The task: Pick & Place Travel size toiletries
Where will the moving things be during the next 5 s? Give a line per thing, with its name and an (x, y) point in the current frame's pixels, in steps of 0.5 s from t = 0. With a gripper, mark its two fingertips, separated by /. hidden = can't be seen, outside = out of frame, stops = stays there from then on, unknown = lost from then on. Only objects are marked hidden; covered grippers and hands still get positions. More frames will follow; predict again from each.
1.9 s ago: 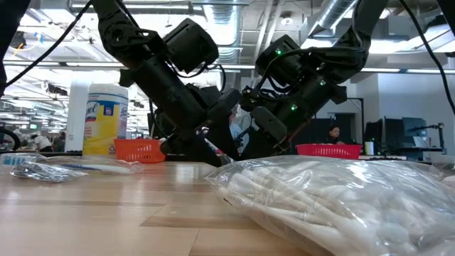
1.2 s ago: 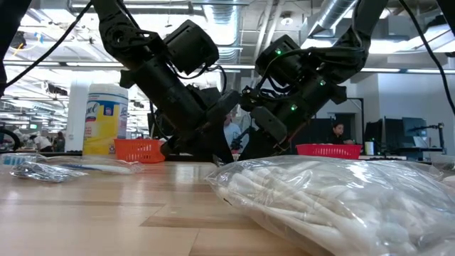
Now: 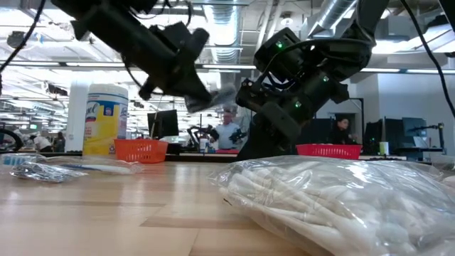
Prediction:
small plastic-wrapped toiletry tube: (211, 100) (211, 76) (218, 25) hidden hidden hidden hidden hidden hidden hidden hidden
robot's left gripper: (208, 99)/(208, 99) (208, 78)/(208, 77) (218, 24)/(218, 23) outside outside outside outside outside outside outside outside
robot's right gripper: (231, 171)/(231, 171) (223, 151)/(223, 154) (247, 51)/(244, 59) outside outside outside outside outside outside outside outside

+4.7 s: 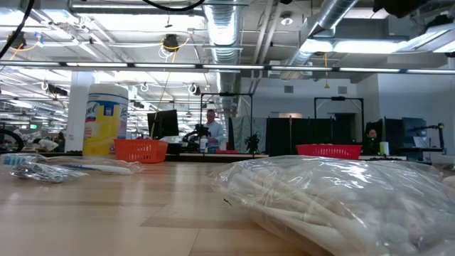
small plastic-wrapped toiletry tube: hidden hidden hidden hidden (229, 2) (230, 5) (230, 4) (229, 3) (221, 8) (194, 22) (141, 46)
robot's left gripper: outside outside outside outside outside outside outside outside outside (219, 20)/(220, 19) (179, 65)/(179, 64)
robot's right gripper: outside outside outside outside outside outside outside outside outside outside/(262, 4) outside/(261, 15)

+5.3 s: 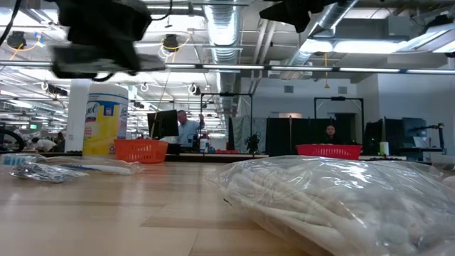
small plastic-wrapped toiletry tube: (110, 60) (23, 49) hidden hidden hidden hidden hidden hidden hidden hidden hidden
robot's left gripper: (136, 72)/(136, 72) outside outside outside outside outside outside outside outside outside outside

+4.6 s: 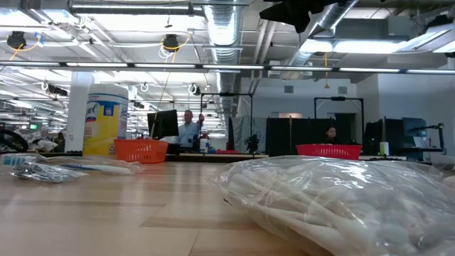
robot's left gripper: outside outside outside outside (8, 22)/(3, 6) (95, 26)/(94, 13) (143, 20)/(143, 9) (126, 71)/(125, 65) (123, 78)/(122, 73) (124, 110)/(124, 108) (168, 89)/(168, 85)
robot's right gripper: outside/(262, 15) outside/(262, 15) outside/(262, 15) outside/(262, 15) outside/(262, 15) outside/(262, 15) (265, 3)/(262, 18) (265, 7)/(263, 22) (286, 24)/(282, 37) (324, 33)/(317, 47) (351, 34)/(339, 52)

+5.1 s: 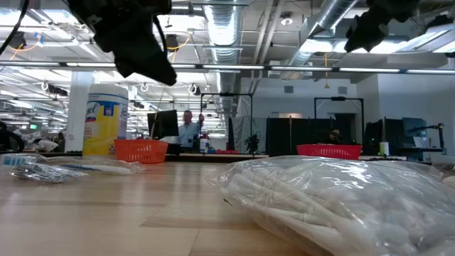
robot's left gripper: (175, 83)/(176, 80) (190, 75)/(190, 72) (198, 61)/(198, 57) (209, 89)/(209, 87) (212, 87)/(213, 84) stops
robot's right gripper: (359, 32)/(345, 51) (380, 45)/(368, 62) outside outside outside outside outside outside outside outside outside

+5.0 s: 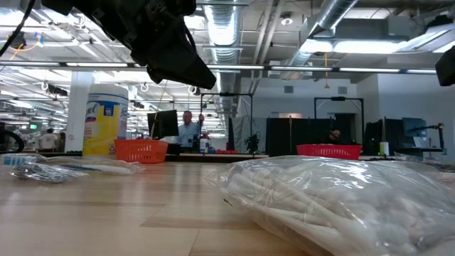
wrapped red and white toothbrush: (451, 176) (451, 176) (451, 175) (449, 169) (435, 136) (399, 78) (360, 26) (345, 5) (316, 1) (301, 4) (301, 4)
robot's left gripper: (214, 86)/(215, 83) (214, 86)/(215, 83) (214, 85)/(215, 82) (214, 85)/(215, 82) (216, 83)/(217, 80) (222, 74)/(223, 70) (232, 49)/(232, 44) outside outside (271, 5)/outside outside
robot's right gripper: outside outside outside outside outside (410, 97)/(410, 97) (352, 35)/(352, 36) outside outside outside outside

